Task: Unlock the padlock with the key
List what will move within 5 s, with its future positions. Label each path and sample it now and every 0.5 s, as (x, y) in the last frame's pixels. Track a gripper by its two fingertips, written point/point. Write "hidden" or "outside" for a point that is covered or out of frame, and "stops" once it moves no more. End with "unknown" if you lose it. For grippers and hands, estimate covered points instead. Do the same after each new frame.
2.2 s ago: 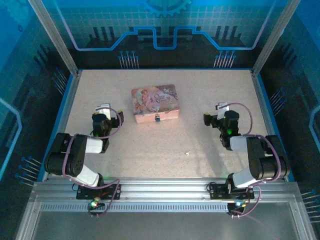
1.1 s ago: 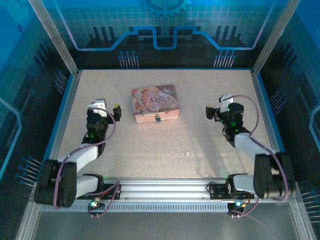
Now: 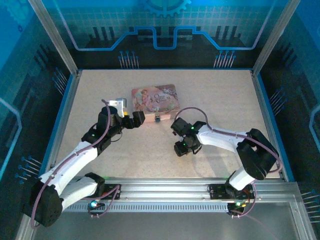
small silver key: (187, 153) hidden hidden hidden hidden (177, 122) (173, 128) (171, 129) (171, 128) (170, 127) (168, 120)
robot's left gripper: (127, 113)/(143, 113) (127, 114)/(142, 114) (126, 115)/(142, 115) (126, 116)/(141, 116) (128, 113)/(143, 113) (142, 115)/(152, 115) (160, 116)/(167, 116) (169, 121)/(175, 123) (171, 126)/(175, 127) (173, 126)/(173, 126) (165, 113)/(165, 113)
robot's right gripper: (180, 152)/(187, 148) (183, 155)/(189, 152) (185, 156)/(188, 154) (187, 153)/(187, 153) (181, 133)/(181, 133) (177, 126)/(177, 126) (174, 131)/(174, 131) (172, 132)/(172, 132) (172, 132)/(172, 132) (172, 136)/(173, 131) (180, 129)/(188, 116)

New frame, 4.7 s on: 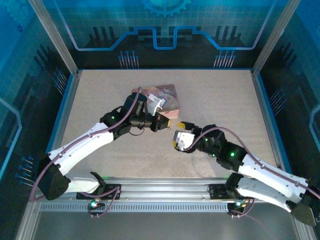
small silver key: (170, 127) (167, 116) (166, 110) (167, 112) (166, 113) (166, 113) (169, 113) (174, 114) (181, 118) (193, 124) (198, 127)
robot's left gripper: (170, 122)/(170, 122) (162, 108)/(162, 108) (167, 107)/(167, 107) (168, 108)/(168, 108) (168, 108)/(168, 108) (168, 108)/(168, 108) (168, 108)/(168, 108) (162, 105)/(168, 109) (155, 98)/(167, 101) (167, 98)/(180, 100) (167, 102)/(180, 104)
robot's right gripper: (174, 140)/(177, 126) (182, 121)/(188, 112) (180, 119)/(182, 111) (172, 118)/(172, 111) (166, 116)/(166, 111) (166, 114)/(166, 111) (167, 113)/(167, 113) (169, 114)/(169, 114) (187, 121)/(187, 121) (198, 129)/(198, 129) (200, 130)/(200, 130)

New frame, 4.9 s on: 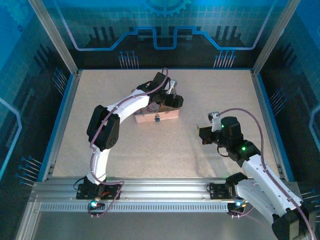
small silver key: (198, 127) (202, 128) (206, 126) (191, 125) (179, 120) (175, 118) (175, 119) (175, 119) (175, 121) (175, 127) (174, 133)
small blue padlock: (158, 119) (158, 121) (161, 128) hidden hidden hidden hidden hidden hidden hidden hidden
pink illustrated tin box: (155, 104) (158, 105) (166, 112) stops
robot's left gripper: (167, 101)/(180, 103) (169, 105)/(182, 109) (176, 115)/(189, 120) (166, 114)/(179, 119) (149, 127)/(162, 130) (153, 128)/(165, 129) (155, 130)/(165, 132) (159, 130)/(167, 131) (162, 130)/(168, 131) stops
robot's right gripper: (199, 129)/(199, 129) (203, 131)/(203, 131) (207, 129)/(207, 129) (194, 130)/(194, 130) (177, 118)/(177, 118) (177, 121)/(177, 121) (176, 121)/(176, 121) (176, 121)/(176, 121) (176, 121)/(176, 121) (176, 121)/(176, 121) (174, 131)/(174, 131)

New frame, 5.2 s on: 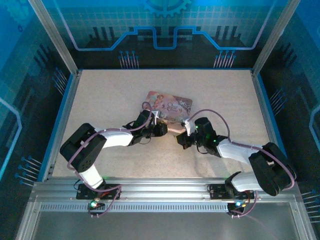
robot's right gripper: (176, 137)/(176, 137) (174, 136)/(174, 136) (172, 135)/(172, 135) (172, 134)/(172, 134) (172, 133)/(172, 133) (171, 134)/(171, 134) (172, 134)/(172, 134) (173, 135)/(173, 135) (172, 134)/(172, 134) (171, 133)/(171, 133) (175, 135)/(175, 135)

